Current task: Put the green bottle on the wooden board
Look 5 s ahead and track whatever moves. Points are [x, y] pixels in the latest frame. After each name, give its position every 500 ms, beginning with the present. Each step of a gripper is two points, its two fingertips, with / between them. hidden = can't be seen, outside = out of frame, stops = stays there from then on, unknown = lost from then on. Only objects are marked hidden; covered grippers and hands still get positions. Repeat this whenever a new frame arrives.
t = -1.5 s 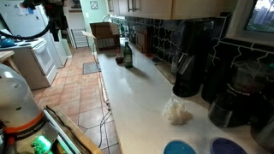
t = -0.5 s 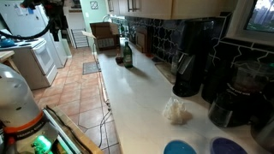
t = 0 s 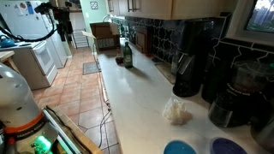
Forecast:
gripper: [71, 41]/[65, 41] [90, 42]/[87, 39] [108, 39]/[105, 38] [110, 42]/[111, 40] [115, 40]/[118, 37] [115, 40]/[118, 37] [119, 43]/[122, 40] [123, 44]/[127, 40] [126, 43]/[130, 39] [125, 43]/[130, 40] [125, 44]/[130, 41]

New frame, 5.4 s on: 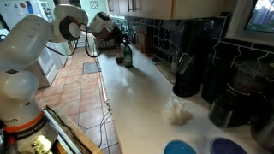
green glass bottle: [128, 56] [128, 56] [132, 54] [135, 53] [133, 53] [130, 53] [132, 53] [134, 52] [134, 52] [134, 52] [135, 55]
gripper: [127, 45]/[130, 43] [128, 44]/[130, 43] [133, 43]/[134, 42] [138, 42]/[138, 41] [138, 42]/[137, 41] [134, 43]/[131, 42] [135, 43]/[132, 43] [135, 39]/[132, 38] [136, 39]/[133, 39] [136, 39]/[133, 39] [136, 42]/[133, 42]

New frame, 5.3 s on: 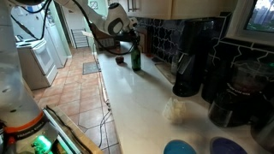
green glass bottle: [136, 58] [140, 58] [143, 59] [145, 59] stops
gripper: [138, 45]/[135, 45] [142, 46]/[139, 46] [146, 46]/[143, 46] [148, 45]/[143, 45] [151, 44]/[142, 45] [153, 47]/[145, 46] [145, 45]/[139, 43] [145, 44]/[139, 42] [145, 49]/[139, 47] [148, 50]/[142, 48] [151, 49]/[146, 48]

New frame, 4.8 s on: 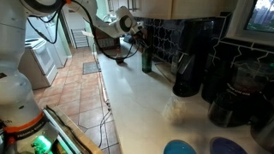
green glass bottle: [147, 59] [147, 59] [147, 60] [147, 60] [147, 60] [147, 60] [147, 60] [148, 59] [150, 58] [152, 57] [154, 56]
gripper: [150, 49]/[144, 47] [152, 49]/[148, 48] [152, 49]/[148, 49] [151, 49]/[146, 48] [148, 50]/[145, 49] [148, 50]/[146, 48] [149, 49]/[147, 48] [150, 48]/[148, 47] [152, 47]/[150, 46] [154, 46]/[152, 44] [156, 45]/[154, 44]

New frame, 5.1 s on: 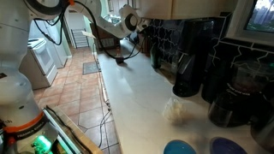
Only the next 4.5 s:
green glass bottle: [155, 56] [157, 55] [162, 55] [163, 56] [164, 58] [165, 59] stops
gripper: [157, 45]/[155, 43] [160, 43]/[159, 42] [164, 42]/[163, 41] [166, 42]/[164, 42] [167, 45]/[165, 44] [167, 46]/[165, 45] [168, 41]/[164, 40] [161, 45]/[156, 46] [152, 48]/[145, 48] [138, 51]/[131, 50]

